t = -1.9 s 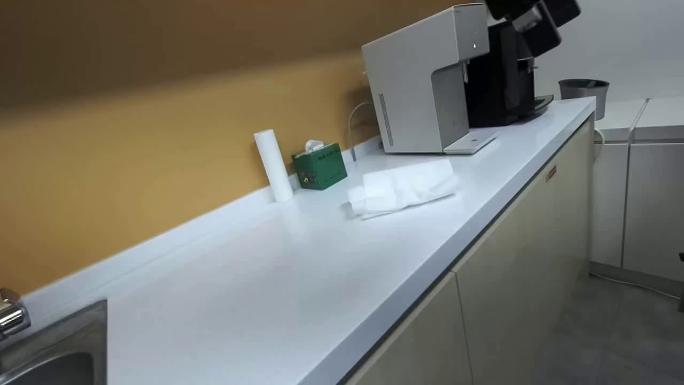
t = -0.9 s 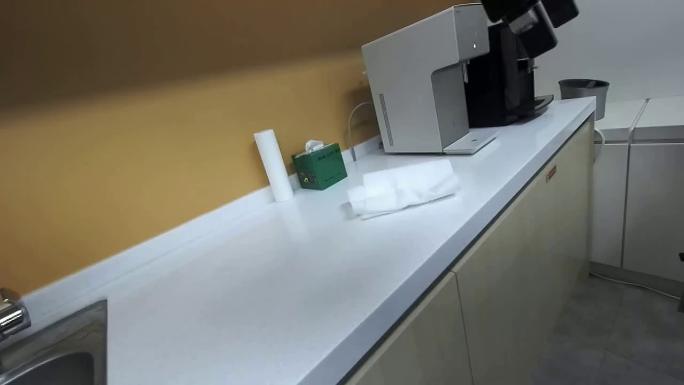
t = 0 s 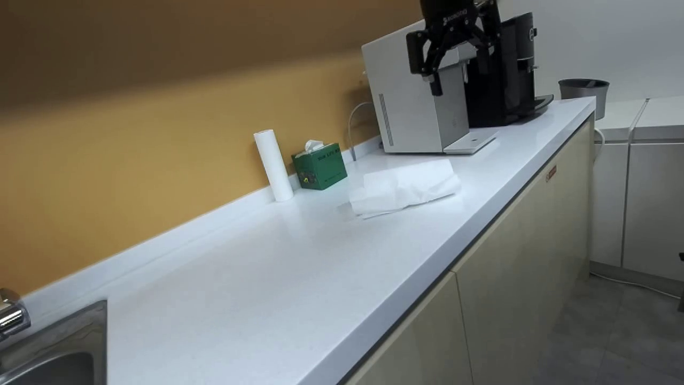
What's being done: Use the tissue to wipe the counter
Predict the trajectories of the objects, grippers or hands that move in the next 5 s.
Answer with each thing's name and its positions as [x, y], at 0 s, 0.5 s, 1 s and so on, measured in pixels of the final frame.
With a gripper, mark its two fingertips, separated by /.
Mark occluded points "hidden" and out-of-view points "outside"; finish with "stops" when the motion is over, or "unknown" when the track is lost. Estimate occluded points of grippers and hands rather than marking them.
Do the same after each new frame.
white folded tissue: [404, 188] [404, 188] [404, 188] [404, 188] [403, 189] [395, 195] [394, 198] [418, 195] [442, 192] [449, 188] [423, 184]
gripper: [482, 73]/[439, 95] [464, 109]/[422, 124] [460, 115]/[421, 131] [447, 137]/[416, 153] [427, 156]/[400, 172] [408, 178]/[384, 190] [406, 189]/[393, 195] [408, 190]/[406, 191] [440, 182]/[440, 183] [470, 185]/[469, 186] [452, 183]/[452, 184]

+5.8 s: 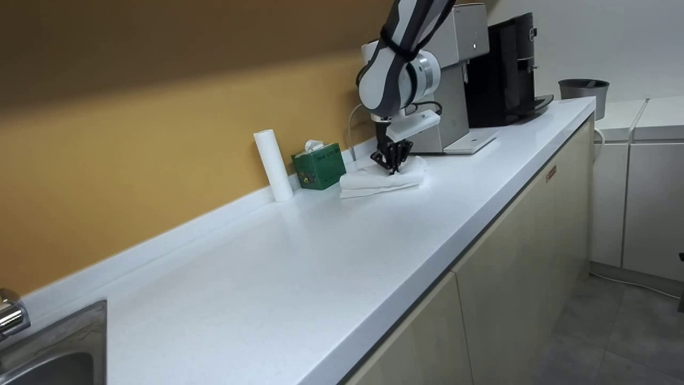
white folded tissue: [383, 179] [359, 195] [375, 217] [412, 222] [438, 203] [440, 189] [414, 182] [407, 174] [423, 170] [424, 184] [419, 191]
gripper: [395, 176]/[394, 176] [369, 191]/[368, 191] [385, 210]/[384, 210] [423, 218]/[423, 218] [461, 201]/[460, 202] [456, 183]/[455, 183] [424, 179]/[424, 179] [415, 173]/[414, 173] [434, 167]/[433, 167] [442, 178]/[441, 178] [422, 193]/[422, 194]

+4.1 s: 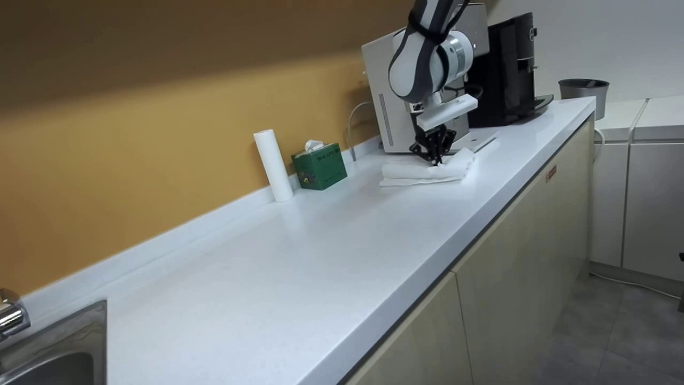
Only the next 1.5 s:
white folded tissue: [428, 170] [422, 189] [417, 192] [412, 193]
gripper: [439, 168]/[438, 168] [437, 183]/[436, 184] [422, 193]/[421, 194] [423, 165]/[407, 174]

